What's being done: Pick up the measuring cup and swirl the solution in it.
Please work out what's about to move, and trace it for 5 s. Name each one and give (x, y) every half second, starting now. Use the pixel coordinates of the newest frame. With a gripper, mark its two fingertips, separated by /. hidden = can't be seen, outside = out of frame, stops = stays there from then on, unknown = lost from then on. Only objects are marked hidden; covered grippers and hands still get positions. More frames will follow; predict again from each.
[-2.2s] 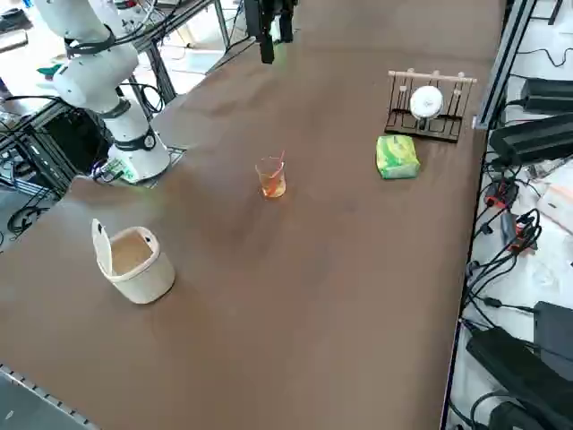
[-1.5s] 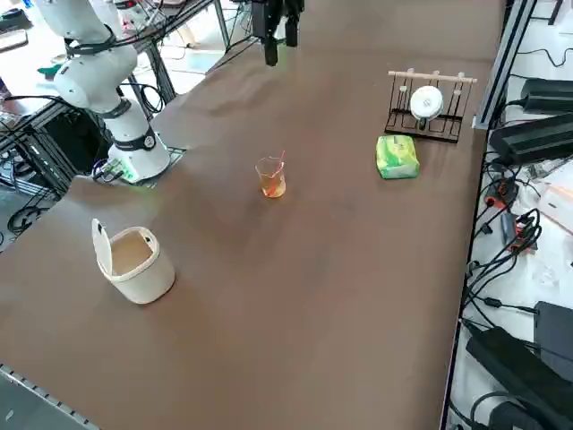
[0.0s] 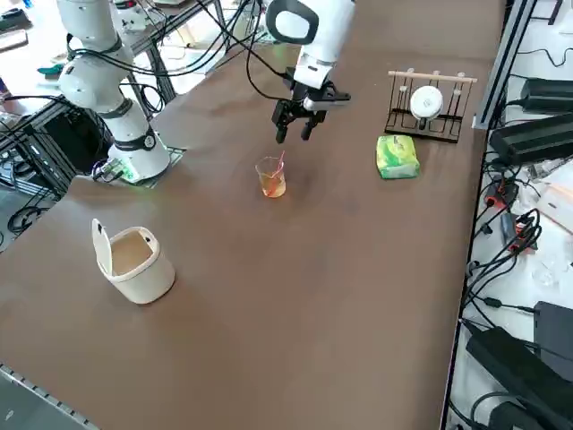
gripper: (279, 141)/(305, 139) (273, 146)/(298, 145) (270, 152)/(293, 152) (270, 155)/(291, 155) (269, 156)/(289, 156) (270, 156)/(288, 157) (271, 157)/(286, 157) (271, 157)/(285, 157) (274, 158)/(283, 158) (280, 157)/(281, 157) (283, 152)/(283, 152)

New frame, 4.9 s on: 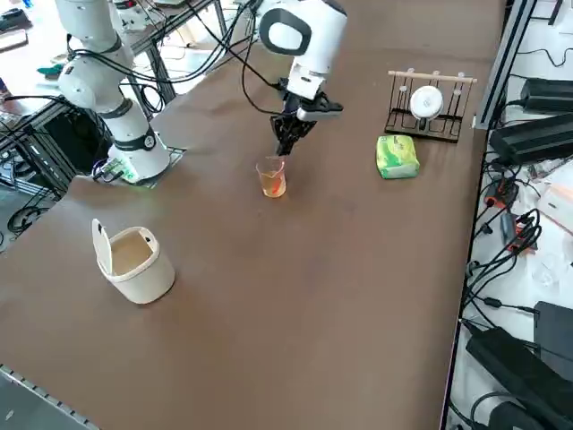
gripper: (283, 154)/(283, 154) (280, 149)/(280, 149) (270, 153)/(270, 153) (267, 164)/(267, 163) (280, 159)/(280, 158) (275, 155)/(275, 155) (266, 154)/(267, 154) (271, 159)/(271, 159) (279, 157)/(279, 156) (273, 153)/(274, 152) (266, 156)/(267, 155)

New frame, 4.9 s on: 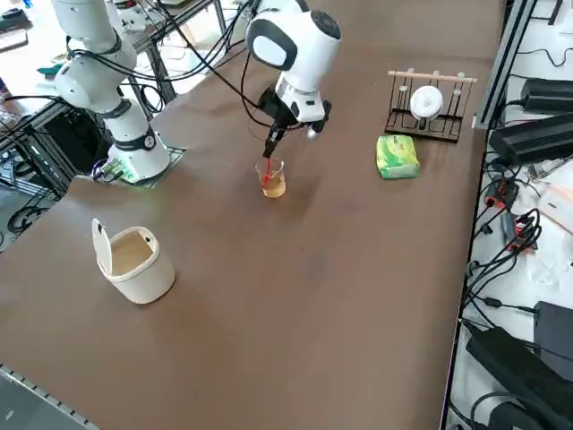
gripper: (268, 153)/(268, 153) (272, 160)/(272, 160) (281, 156)/(281, 156) (277, 153)/(278, 152) (266, 153)/(266, 153) (267, 157)/(267, 157) (275, 155)/(276, 155) (272, 156)/(281, 149) (280, 143)/(295, 131) (284, 117)/(297, 104) (278, 93)/(293, 75)

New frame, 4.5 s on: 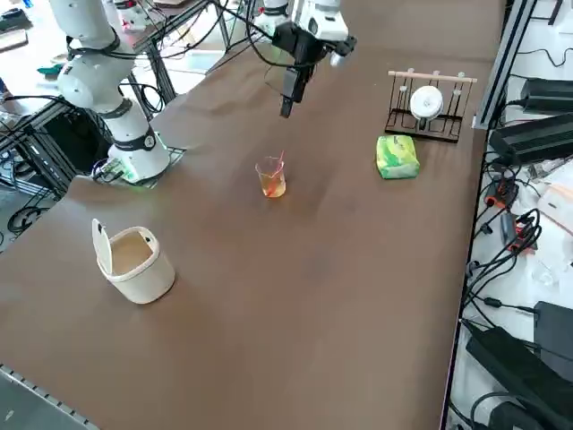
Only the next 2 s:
gripper: (284, 117)/(297, 104) (278, 93)/(293, 75) (264, 55)/(282, 37) (242, 49)/(263, 28) (245, 48)/(266, 28)

